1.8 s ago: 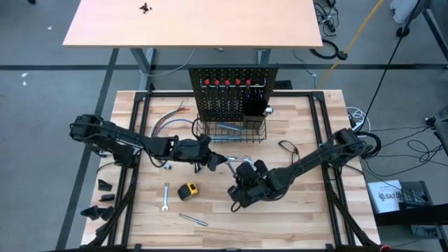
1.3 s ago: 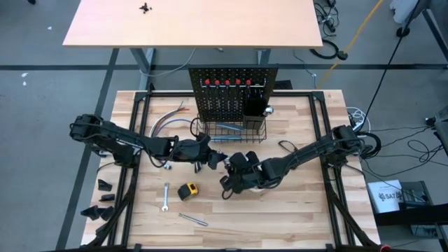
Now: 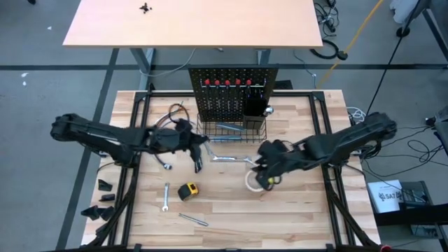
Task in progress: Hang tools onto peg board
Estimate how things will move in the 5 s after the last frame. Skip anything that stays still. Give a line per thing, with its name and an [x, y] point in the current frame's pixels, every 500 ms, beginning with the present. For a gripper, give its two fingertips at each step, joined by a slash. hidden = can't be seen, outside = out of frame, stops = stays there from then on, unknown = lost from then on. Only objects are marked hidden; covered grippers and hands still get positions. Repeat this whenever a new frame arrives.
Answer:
small silver wrench: [208, 147] [203, 121] [232, 104] [255, 106] hidden hidden hidden hidden hidden hidden hidden
robot's left gripper: [208, 138]/[208, 138] [195, 110]/[196, 111] [233, 97]/[233, 98] [257, 102]/[257, 102] [258, 100]/[258, 100] [257, 101]/[257, 101] [257, 102]/[257, 102] [256, 101]/[259, 105] [254, 99]/[259, 104] [240, 107]/[244, 113] [207, 128]/[211, 135]
robot's right gripper: [251, 169]/[255, 162] [282, 156]/[286, 151] [297, 151]/[298, 146] [283, 163]/[283, 158] [275, 157]/[273, 150] [273, 156]/[271, 149] [275, 142]/[273, 134] [273, 134]/[272, 127] [271, 135]/[270, 127] [259, 134]/[259, 126] [236, 151]/[235, 143]

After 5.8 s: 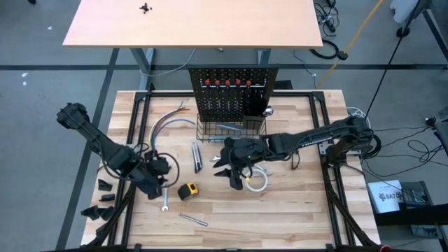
robot's left gripper: [167, 174]/[168, 180] [164, 177]/[164, 183] [166, 183]/[166, 184] [162, 186]/[165, 188] [163, 186]/[169, 187] [164, 189]/[170, 190] [166, 176]/[171, 177] [165, 181]/[170, 182] [166, 188]/[170, 189] [167, 178]/[170, 179] [171, 173]/[173, 173]
robot's right gripper: [214, 175]/[214, 167] [212, 178]/[212, 172] [212, 178]/[212, 171] [215, 179]/[216, 173] [221, 181]/[221, 174] [224, 177]/[223, 170] [224, 172]/[223, 166] [227, 172]/[226, 165] [227, 169]/[226, 163] [227, 167]/[226, 160] [229, 163]/[229, 157]

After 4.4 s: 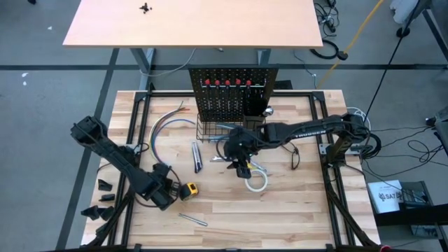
silver combination wrench: hidden hidden hidden [167, 181] [167, 181] [167, 181] hidden [174, 173] [175, 173] [177, 174] [179, 173]
robot's left gripper: [165, 181]/[169, 182] [171, 172]/[173, 173] [168, 174]/[173, 176] [168, 171]/[174, 173] [169, 171]/[174, 173] [172, 169]/[175, 170] [178, 164]/[178, 164] [181, 166]/[181, 166] [178, 167]/[181, 169] [179, 166]/[182, 168] [182, 165]/[182, 165]

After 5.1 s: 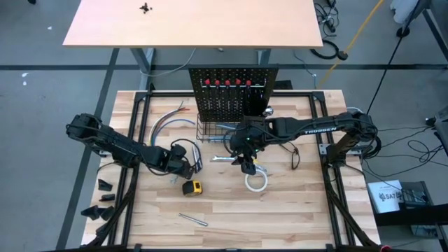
robot's left gripper: [183, 165]/[183, 165] [183, 166]/[183, 166] [184, 159]/[185, 160] [184, 160]/[185, 160] [177, 170]/[177, 170] [181, 173]/[181, 179] [184, 183]/[181, 195] [185, 184]/[182, 196] [183, 207]/[177, 222] [188, 211]/[184, 225] [190, 212]/[188, 218]
robot's right gripper: [231, 164]/[231, 157] [246, 175]/[247, 168] [243, 179]/[246, 174] [218, 172]/[220, 166] [211, 171]/[213, 168] [217, 179]/[218, 174] [232, 196]/[232, 185] [246, 211]/[245, 199] [252, 220]/[251, 208] stops

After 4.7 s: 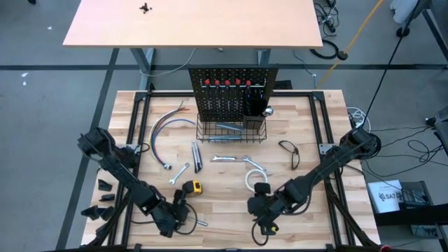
silver socket extension bar: [193, 220] [194, 218] [194, 212] [193, 206] [193, 176] [193, 144] [197, 132] [190, 127] [194, 127] [197, 126] [203, 118]
robot's left gripper: [189, 212]/[185, 224] [190, 213]/[189, 216] [190, 216]/[190, 216] [192, 211]/[192, 211] [193, 173]/[193, 173] [193, 146]/[193, 147] [196, 135]/[196, 136] [191, 129]/[191, 130] [193, 131]/[193, 132] [196, 127]/[196, 128] [194, 121]/[195, 127]
robot's right gripper: [253, 220]/[252, 208] [255, 220]/[254, 208] [255, 220]/[254, 207] [250, 200]/[249, 187] [236, 176]/[235, 160] [216, 149]/[214, 132] [194, 139]/[194, 124] [193, 131]/[193, 124] [192, 130]/[192, 120] [192, 126]/[192, 122] [196, 119]/[196, 117]

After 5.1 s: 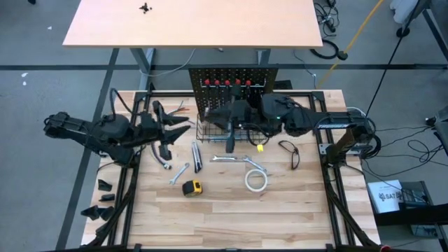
silver socket extension bar: [205, 115] [256, 113] [277, 108] [286, 90] [274, 90] [270, 96] [267, 99] [265, 100] hidden hidden hidden
robot's left gripper: [190, 119]/[191, 126] [168, 109]/[170, 116] [173, 109]/[176, 115] [187, 104]/[190, 110] stops
robot's right gripper: [201, 116]/[202, 115] [253, 114]/[254, 113] [274, 108]/[275, 107] [282, 89]/[283, 88] [270, 86]/[271, 85] [266, 93]/[267, 92] [263, 96]/[263, 95] [260, 99]/[261, 98] [259, 102]/[262, 96] [260, 106]/[264, 97] [263, 109]/[267, 100]

